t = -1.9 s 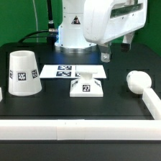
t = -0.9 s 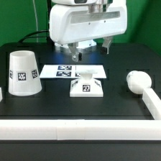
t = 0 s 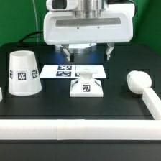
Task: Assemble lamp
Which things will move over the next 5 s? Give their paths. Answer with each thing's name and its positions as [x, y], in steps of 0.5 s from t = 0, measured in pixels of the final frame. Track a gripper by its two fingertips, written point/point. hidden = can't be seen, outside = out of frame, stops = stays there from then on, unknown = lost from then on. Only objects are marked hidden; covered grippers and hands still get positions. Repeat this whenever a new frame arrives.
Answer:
white lamp base: [87, 83] [87, 83] [87, 83] [87, 83] [88, 83] [95, 86] [108, 95] [120, 104] [130, 108] [136, 111] [136, 111]
gripper: [74, 61]/[103, 60] [73, 66]/[101, 65] [72, 71]/[100, 70] [76, 72]/[97, 71] [76, 72]/[97, 71] [85, 75]/[106, 74] [94, 82]/[117, 80] [108, 92]/[133, 90] [119, 98]/[145, 95] [125, 100]/[151, 96] [121, 100]/[155, 96]

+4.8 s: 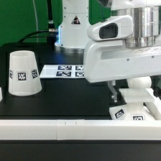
white lamp bulb: [139, 82] [139, 82] [139, 82] [139, 82] [139, 82] [139, 82] [139, 82] [139, 82] [139, 80] [138, 75] [137, 71]
gripper: [122, 100]/[154, 96] [117, 89]/[149, 86] [124, 74]/[155, 71] [128, 74]/[158, 71] [122, 72]/[153, 71] [126, 72]/[156, 71] [124, 74]/[153, 71] [125, 79]/[152, 77] [126, 85]/[154, 83] [130, 85]/[152, 84] [127, 77]/[151, 74]

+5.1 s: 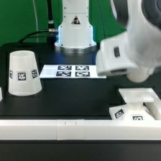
white lamp bulb: [137, 70] [140, 61] [142, 52] [144, 46] [142, 53] [141, 62] [141, 66] [141, 68] [140, 69] stops
gripper: [126, 71]/[150, 67] [124, 59]/[150, 54] [127, 52]/[156, 46] [130, 43]/outside [126, 44]/[159, 38] [126, 52]/[158, 47] [127, 57]/[158, 52] [126, 61]/[156, 56] [126, 61]/[157, 56] [123, 62]/[160, 56] [121, 57]/[159, 52]

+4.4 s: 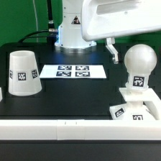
gripper: [123, 62]/[160, 56] [121, 60]/[158, 55] [121, 51]/[159, 45] [126, 52]/outside [126, 55]/outside [130, 59]/outside [127, 61]/[156, 59] [128, 62]/[152, 59] [127, 61]/[154, 60] [123, 59]/[154, 63] [125, 58]/[152, 65]

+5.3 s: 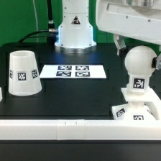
gripper: [126, 57]/[154, 66] [124, 58]/[160, 64] [124, 61]/outside [128, 63]/[159, 58] [138, 68]/[155, 58] [140, 69]/[146, 58] [140, 68]/[142, 59] [134, 68]/[144, 59] [127, 67]/[150, 61] [125, 65]/[154, 62] [125, 64]/[156, 65]

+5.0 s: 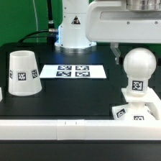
gripper: [125, 64]/[156, 65] [129, 62]/[157, 68] [137, 60]/[156, 69] [138, 59]/[160, 70] [132, 62]/outside [123, 65]/[160, 66] [124, 67]/outside [127, 72]/[155, 65] [135, 73]/[150, 63] [138, 74]/[139, 63] [141, 76]/[136, 64]

